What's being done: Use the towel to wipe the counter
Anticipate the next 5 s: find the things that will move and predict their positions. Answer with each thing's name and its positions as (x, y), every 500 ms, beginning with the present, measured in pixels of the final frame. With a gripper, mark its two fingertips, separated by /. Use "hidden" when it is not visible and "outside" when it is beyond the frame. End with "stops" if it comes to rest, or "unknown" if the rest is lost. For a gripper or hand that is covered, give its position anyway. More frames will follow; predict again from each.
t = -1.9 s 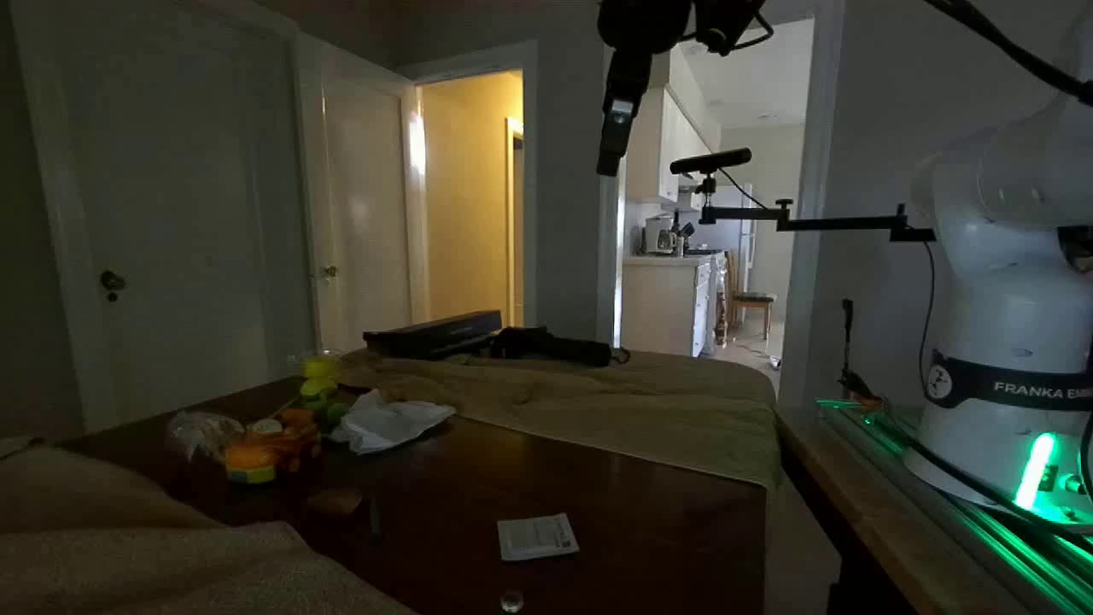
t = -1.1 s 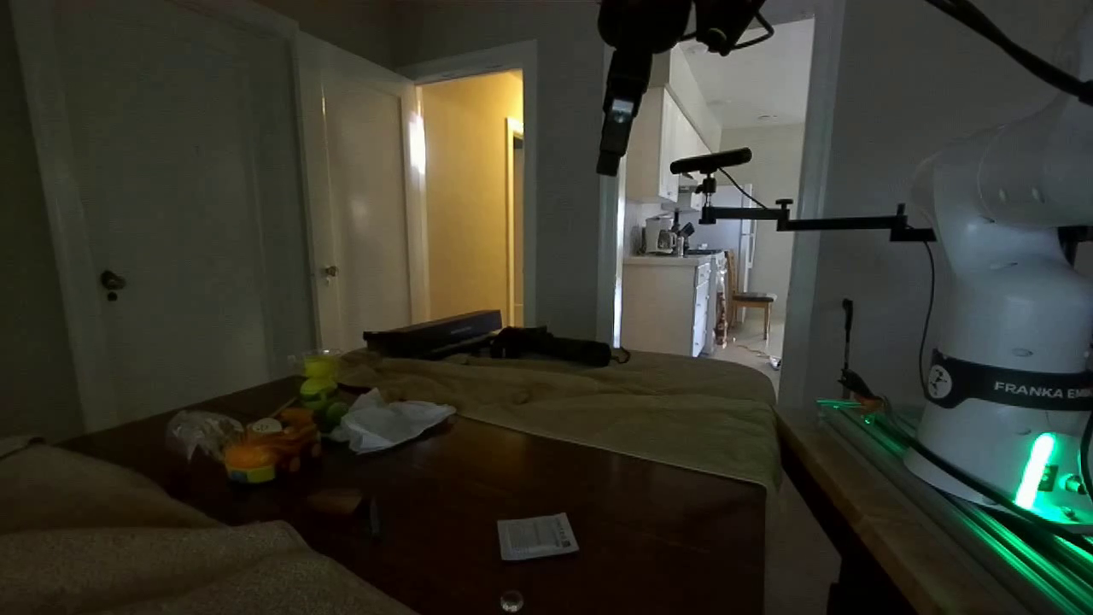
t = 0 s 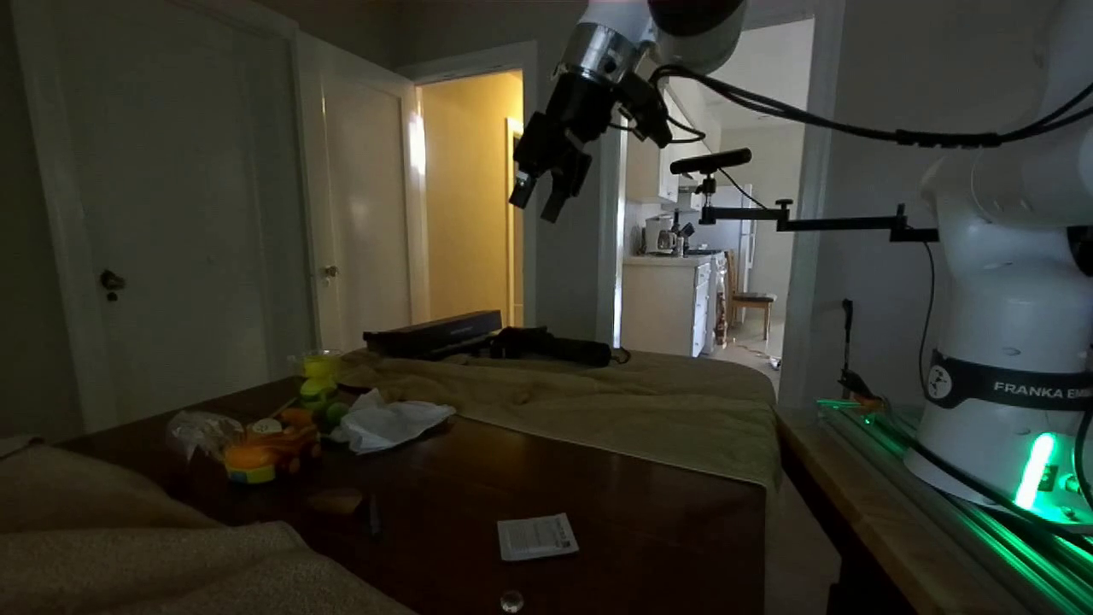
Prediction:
gripper: (546, 220)/(517, 207) (547, 234)/(516, 223) (546, 281)/(510, 276) (509, 308)/(469, 304) (504, 311)/(462, 305) (458, 338)/(414, 325) (422, 368)/(376, 355) (437, 379)/(392, 375) (417, 387)/(370, 386) (423, 415)/(375, 420) (420, 421)/(388, 426)

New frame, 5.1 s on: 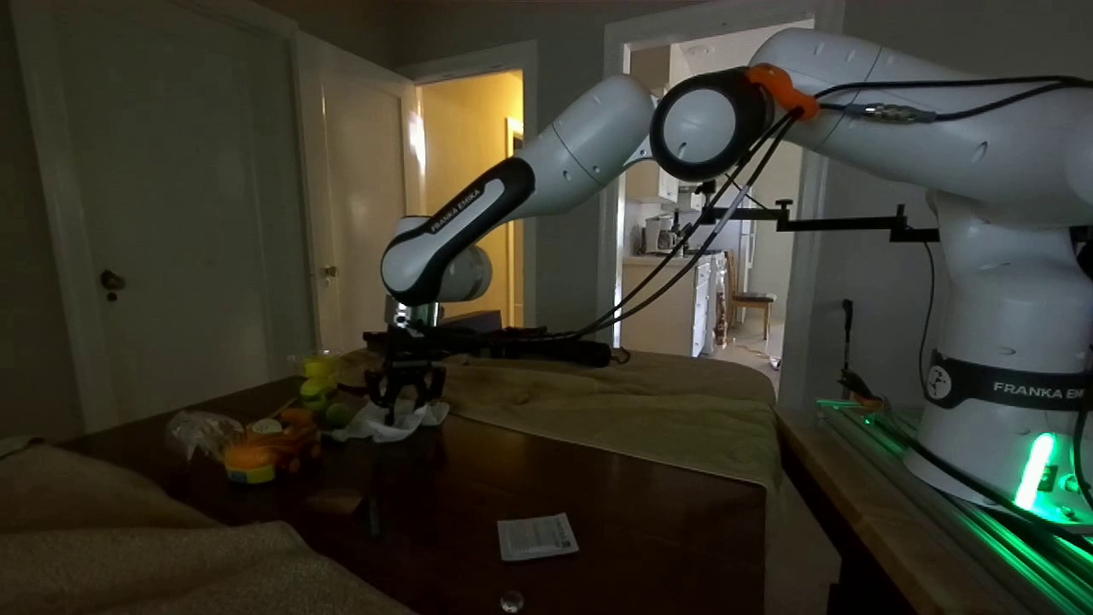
white paper towel: (389, 420) (370, 435) (350, 449) (351, 454) (413, 407) (365, 444) (375, 433) (408, 414) (352, 437) (371, 430) (398, 420)
gripper: (416, 422)/(390, 426) (398, 423)/(397, 423) (351, 452)/(349, 452) (350, 457)/(349, 458) (422, 415)/(421, 415) (369, 448)/(368, 448) (375, 445)/(374, 446) (419, 420)/(418, 420) (354, 443)/(352, 443) (396, 427)/(394, 427) (415, 422)/(413, 422)

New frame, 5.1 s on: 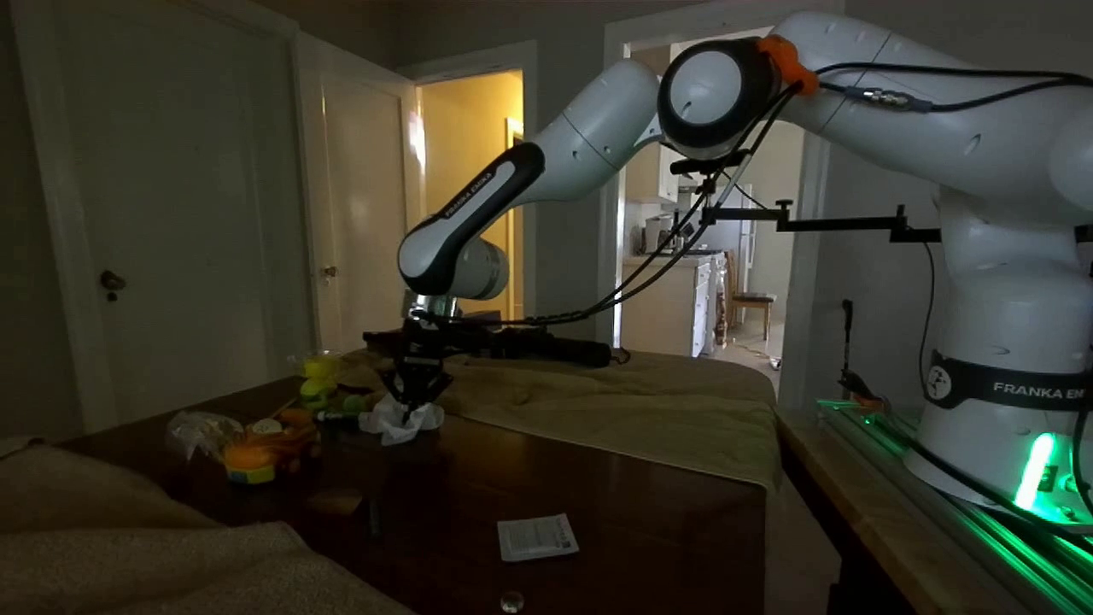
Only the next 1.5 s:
white paper towel: (401, 419) (362, 434) stops
gripper: (410, 424)/(408, 424) (368, 439)/(367, 439) (372, 420)/(352, 419) (388, 393)/(343, 392)

